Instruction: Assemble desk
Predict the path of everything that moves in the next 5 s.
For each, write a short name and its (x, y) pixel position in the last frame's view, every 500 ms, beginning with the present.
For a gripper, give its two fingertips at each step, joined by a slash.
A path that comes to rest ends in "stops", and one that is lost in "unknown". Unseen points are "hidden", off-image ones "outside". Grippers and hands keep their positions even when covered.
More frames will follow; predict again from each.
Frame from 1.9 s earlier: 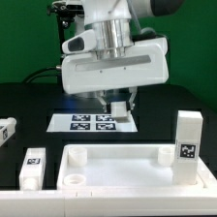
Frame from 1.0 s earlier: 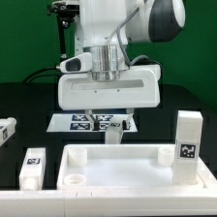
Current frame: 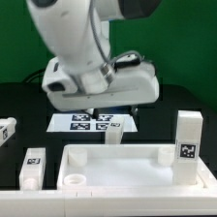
white desk leg: (115, 132) (115, 132) (115, 132) (114, 132) (114, 131) (115, 108) (118, 99) (105, 93) (92, 88) (69, 102) (71, 123)
gripper: (100, 118)/(131, 114) (98, 127)/(129, 126) (99, 128)/(130, 130) (101, 131)/(130, 134) (106, 131)/(125, 134) (107, 112)/(121, 113) (110, 98)/(125, 97) (100, 76)/(119, 72) (80, 77)/(101, 74) (57, 89)/(79, 89) (60, 111)/(81, 111)

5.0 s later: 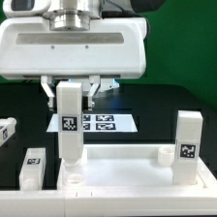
white desk leg: (71, 123) (74, 136) (72, 141) (73, 143) (74, 143) (76, 143) (74, 143) (72, 143) (75, 144) (79, 144) (80, 144)
white desk top: (129, 170) (129, 170) (125, 170) (124, 169) (123, 169) (123, 169) (126, 168) (129, 168) stops
white desk leg: (188, 148) (188, 148) (184, 148) (182, 147) (182, 146) (182, 146) (185, 146) (188, 146) stops
gripper: (60, 111)/(81, 111) (63, 121)/(84, 121) (62, 129)/(82, 129) (61, 131)/(82, 132) (52, 132)/(97, 132) (58, 125)/(105, 120) (54, 129)/(93, 126) (61, 129)/(80, 129) (73, 127)/(78, 133) (70, 125)/(82, 134) (59, 126)/(95, 131)

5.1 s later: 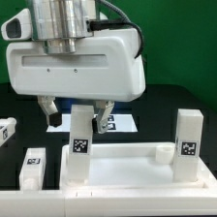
white desk leg: (80, 144) (76, 144) (75, 145) (79, 145) (77, 145) (78, 145) (78, 145) (77, 146) (75, 146) (76, 146) (79, 146)
gripper: (57, 126)/(96, 130) (58, 130)/(86, 129) (66, 130)/(83, 133) (78, 129)/(83, 135) (78, 129)/(78, 135) (76, 121)/(103, 130) (54, 127)/(100, 127) (61, 128)/(90, 129) (65, 126)/(73, 130) (68, 124)/(72, 129) (60, 119)/(96, 123)

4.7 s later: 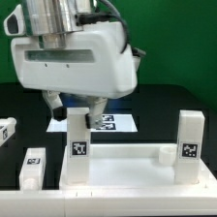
gripper: (65, 120)/(84, 126) (55, 122)/(98, 122) (57, 125)/(93, 124) (64, 124)/(80, 126) (65, 124)/(72, 128) (76, 123)/(70, 130) (82, 124)/(103, 133) (61, 124)/(101, 128) (68, 126)/(91, 129) (82, 125)/(84, 130) (84, 126)/(83, 131)

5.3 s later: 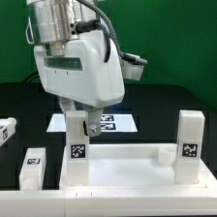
white desk leg: (78, 148) (78, 148) (78, 148) (76, 148) (77, 147) (74, 145) (72, 144) stops
white desk leg: (189, 147) (189, 147) (189, 147) (189, 146) (188, 147) (186, 147) (183, 147) stops
gripper: (74, 125)/(90, 133) (62, 127)/(100, 130) (61, 131)/(98, 131) (77, 129)/(89, 133) (88, 129)/(88, 134) (91, 128)/(81, 133) (97, 127)/(78, 137) (113, 106)/(97, 118) (119, 102)/(115, 114) (124, 96)/(124, 108) (113, 114)/(113, 124)

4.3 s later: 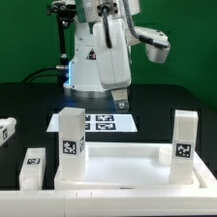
white desk leg: (72, 144) (72, 144) (72, 144) (72, 144) (73, 144) (73, 143) (78, 125) (136, 115) (194, 112) (206, 106) (188, 99)
white desk top: (127, 168) (127, 168) (127, 168) (127, 168) (127, 166) (127, 165) (134, 150) (155, 130) (169, 126) (166, 123) (152, 122)
white desk leg: (183, 147) (183, 147) (183, 147) (183, 147) (183, 146) (183, 145) (193, 123) (215, 87) (199, 77) (187, 79) (177, 89)
gripper: (123, 96)/(123, 108) (117, 102)/(118, 113) (117, 116)/(118, 127) (122, 132)/(123, 146) (125, 145)/(128, 160) (126, 151)/(127, 153) (128, 129)/(129, 130) (132, 111)/(134, 112) (129, 111)/(132, 111) (124, 115)/(127, 114) (116, 120)/(118, 119)

